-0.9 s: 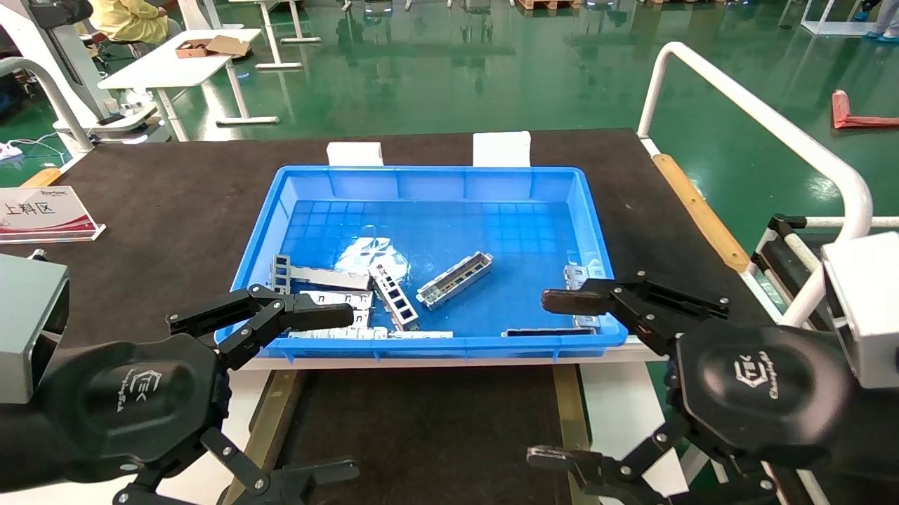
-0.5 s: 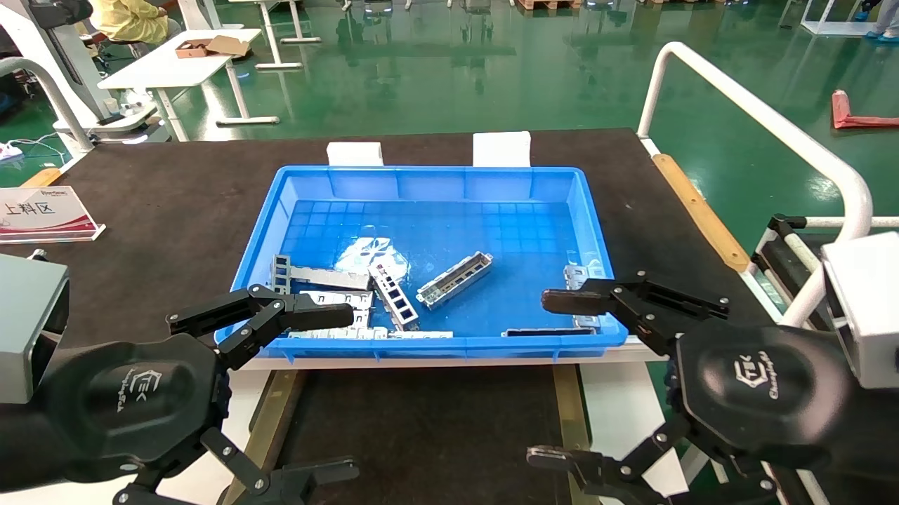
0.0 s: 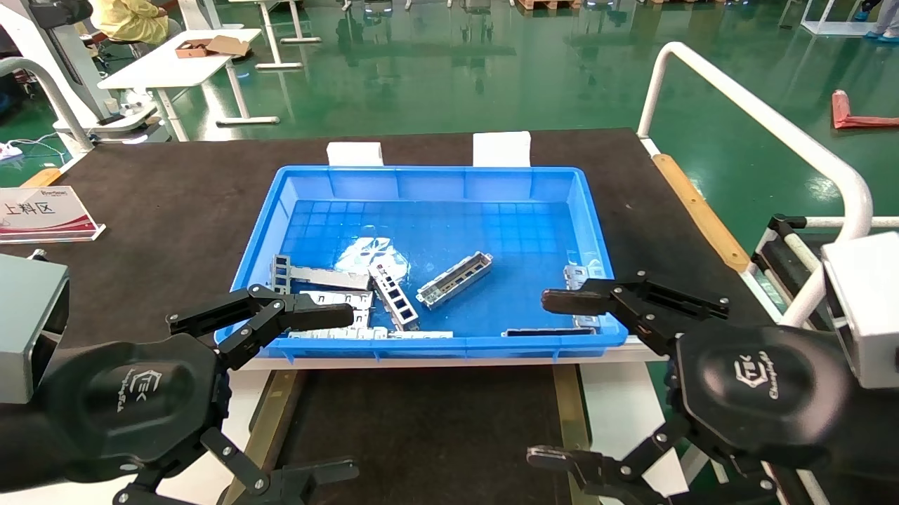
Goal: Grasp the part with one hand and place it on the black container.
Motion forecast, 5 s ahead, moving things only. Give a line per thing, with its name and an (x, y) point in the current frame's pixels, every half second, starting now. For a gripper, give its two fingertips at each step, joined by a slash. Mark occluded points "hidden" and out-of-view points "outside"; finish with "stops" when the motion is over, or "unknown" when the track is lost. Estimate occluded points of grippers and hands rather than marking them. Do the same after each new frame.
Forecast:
perforated gray metal bracket: (454, 281) (454, 281) (454, 281) (454, 281) (454, 281) (454, 281) (454, 281) (454, 281) (452, 278) (459, 262) (475, 234)
robot's left gripper: (343, 448)/(341, 326) (343, 448)/(341, 327) (358, 436)/(352, 324) (402, 378)/(385, 294) (447, 298)/(420, 243) (464, 268)/(433, 228) (462, 283)/(429, 248) (454, 294)/(423, 264) (449, 292)/(428, 273) (450, 277)/(440, 268) (470, 245)/(461, 236)
robot's right gripper: (587, 442)/(589, 321) (587, 442)/(589, 321) (588, 442)/(589, 321) (588, 442)/(589, 321) (588, 442)/(589, 321) (588, 442)/(589, 321) (588, 442)/(589, 321) (583, 435)/(585, 324) (571, 413)/(574, 338) (564, 387)/(565, 359) (563, 376)/(563, 369)

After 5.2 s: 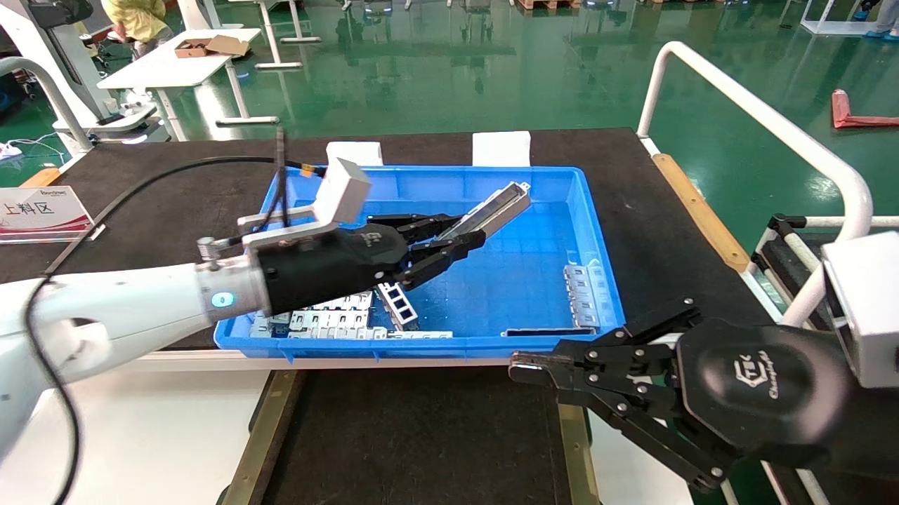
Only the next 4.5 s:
perforated gray metal bracket: (482, 222) (487, 344) (492, 466) (477, 464) (457, 431) (440, 403) (435, 408) (439, 416) stops
robot's left gripper: (472, 245)/(464, 235) (472, 326)/(467, 310) (473, 475)/(467, 456) (444, 495)/(435, 484) (440, 440)/(430, 438) (441, 413)/(431, 414) (436, 417)/(427, 419) (438, 421)/(426, 424) (443, 423)/(419, 422) (442, 457)/(406, 434)
robot's right gripper: (563, 375)/(563, 370) (563, 375)/(563, 370) (563, 375)/(563, 370) (563, 375)/(563, 370) (563, 375)/(563, 370) (563, 375)/(563, 370) (563, 375)/(563, 370) (563, 377)/(564, 368) (565, 392)/(566, 354) (575, 422)/(578, 332)

